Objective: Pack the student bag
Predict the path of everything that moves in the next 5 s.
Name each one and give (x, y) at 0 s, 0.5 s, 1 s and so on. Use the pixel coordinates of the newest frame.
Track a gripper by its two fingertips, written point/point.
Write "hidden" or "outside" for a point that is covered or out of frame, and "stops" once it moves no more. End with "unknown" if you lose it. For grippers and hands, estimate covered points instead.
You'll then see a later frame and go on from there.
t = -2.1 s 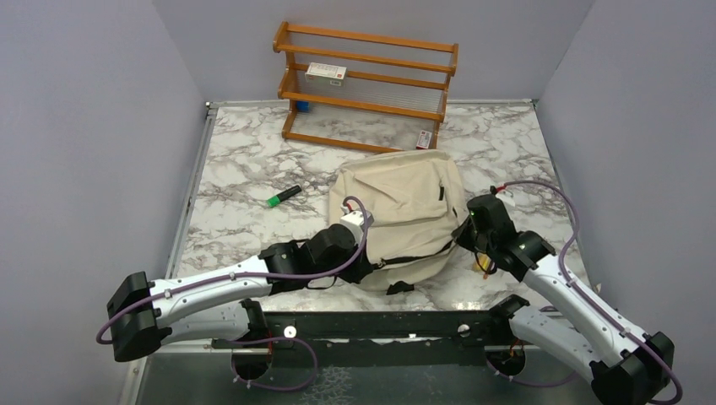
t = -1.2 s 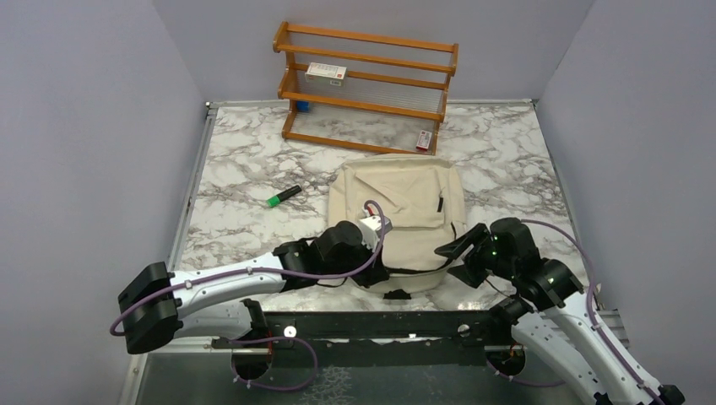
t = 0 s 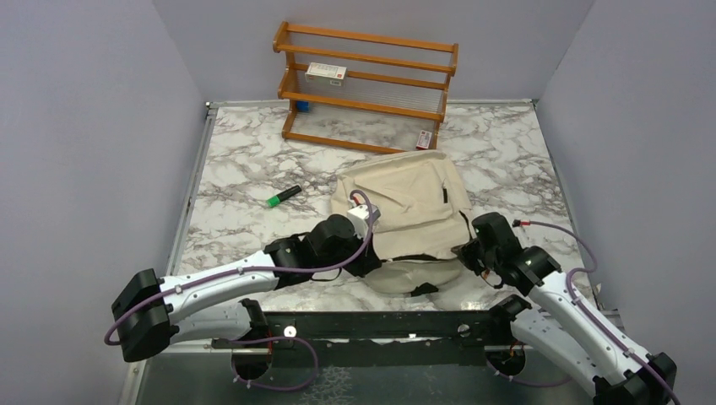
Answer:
robot's left gripper: (381, 263)/(381, 263) (370, 262)/(370, 262) (370, 263)/(370, 263) (372, 259)/(372, 259) (375, 255)/(375, 255) (376, 255)/(376, 255) (373, 249)/(373, 249) (355, 236)/(355, 236) (344, 227)/(344, 227) (341, 224)/(341, 224) (327, 217)/(334, 216)
robot's right gripper: (457, 250)/(457, 250) (468, 240)/(468, 240) (472, 214)/(486, 221) (408, 230)/(419, 218) (381, 267)/(385, 247) (379, 259)/(384, 241) (384, 254)/(384, 253) (390, 253)/(390, 253) (394, 246)/(394, 246) (397, 254)/(397, 254) (394, 264)/(396, 257)

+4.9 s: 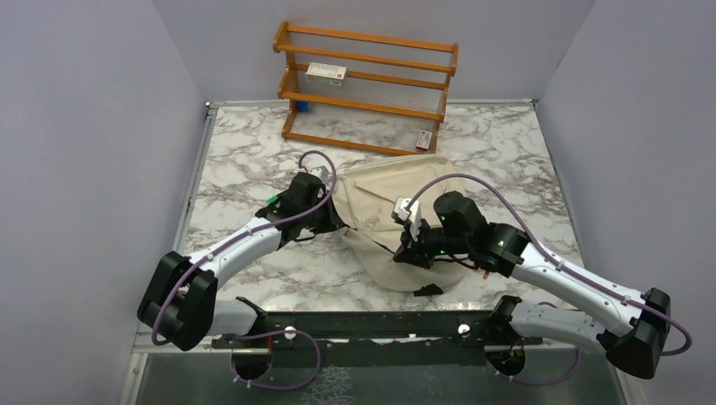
beige backpack: (402, 223) (401, 227) (401, 227) (401, 227) (401, 229) (403, 232) (408, 215) (395, 177) (385, 165) (387, 195) (386, 213)
robot's left gripper: (340, 222)/(342, 222) (317, 199)/(337, 199) (352, 144)/(375, 158) (378, 161)/(391, 180) (389, 176)/(389, 176) (387, 180)/(387, 180) (384, 176)/(384, 176) (357, 119)/(357, 119) (340, 135)/(340, 135) (336, 182)/(336, 182) (328, 185)/(341, 185)
robot's right gripper: (394, 258)/(394, 257) (397, 237)/(410, 230) (431, 225)/(456, 241) (445, 249)/(468, 270) (443, 265)/(462, 285) (445, 262)/(447, 263) (456, 223)/(456, 223) (444, 152)/(444, 152) (446, 130)/(446, 130) (443, 175)/(443, 175) (444, 180)/(456, 185)

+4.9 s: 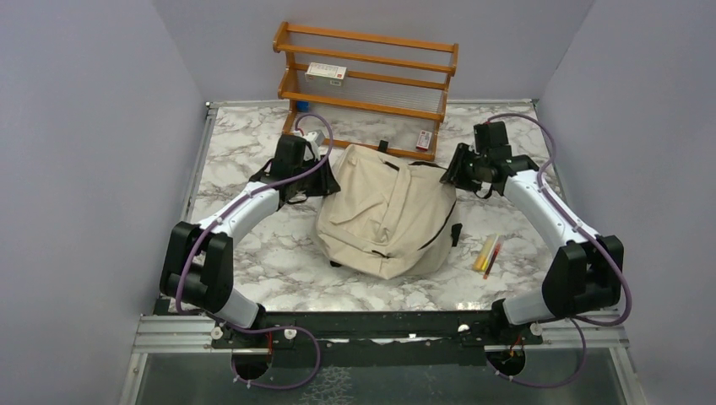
robot's left gripper: (332, 187)/(339, 187) (322, 166)/(341, 167) (352, 202)/(370, 204) (361, 165)/(379, 163) (368, 169)/(385, 164) (370, 177)/(386, 172) (386, 180)/(400, 172) (391, 184)/(401, 173) (393, 179)/(401, 169) (391, 186)/(399, 175) (394, 182)/(397, 177)
robot's right gripper: (441, 180)/(452, 184) (446, 174)/(459, 177) (400, 189)/(410, 190) (395, 176)/(408, 178) (398, 184)/(405, 186) (401, 190)/(403, 191) stops

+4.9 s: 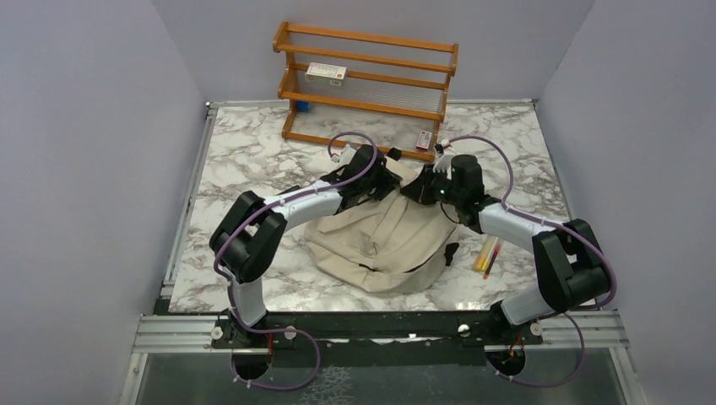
robot's left gripper: (393, 184)/(398, 177) (395, 178)/(395, 178) (397, 176)/(397, 176) (398, 181)/(398, 181) (396, 186)/(396, 186) (395, 187)/(395, 187) (388, 199)/(388, 199) (387, 168)/(397, 172) (384, 176)/(389, 190) (385, 188)/(385, 199) (392, 188)/(391, 199)

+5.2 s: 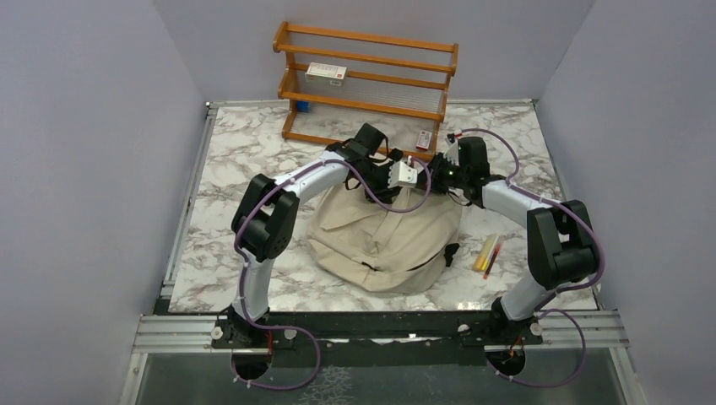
robot's left gripper: (393, 192)/(392, 202) (395, 196)/(395, 196) (392, 199)/(392, 199) (386, 217)/(386, 217) (371, 237)/(371, 237) (364, 245)/(364, 245) (349, 212)/(361, 228) (283, 187)/(312, 187) (267, 182)/(295, 187) (284, 185)/(300, 197) (281, 193)/(294, 203)
robot's right gripper: (409, 183)/(409, 183) (410, 183)/(410, 183) (410, 183)/(410, 183) (410, 182)/(410, 182) (409, 178)/(409, 178) (408, 170)/(408, 170) (422, 155)/(426, 157) (432, 172)/(437, 174) (433, 196)/(438, 198) (434, 210)/(439, 212) (432, 215)/(437, 217)

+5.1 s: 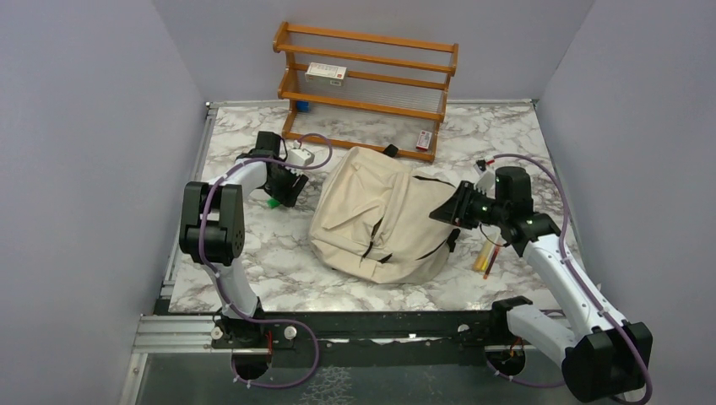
black highlighter with green cap: (284, 197) hidden hidden hidden hidden hidden (427, 213) stops
robot's left gripper: (280, 194)/(293, 204) (283, 199)/(287, 202) (281, 184)/(285, 188) (356, 184)/(360, 190) (404, 213)/(407, 220) (411, 216)/(415, 223) (415, 220)/(418, 227) (415, 219)/(419, 226) (415, 219)/(418, 226) (386, 202)/(402, 223) (339, 196)/(365, 210)
robot's right gripper: (432, 214)/(436, 216) (431, 213)/(436, 215) (430, 212)/(435, 214) (430, 189)/(437, 193) (435, 185)/(445, 190) (428, 199)/(436, 203) (427, 203)/(431, 205) (426, 206)/(431, 207) (428, 209)/(429, 209) (439, 202)/(440, 202) (440, 206)/(441, 206)

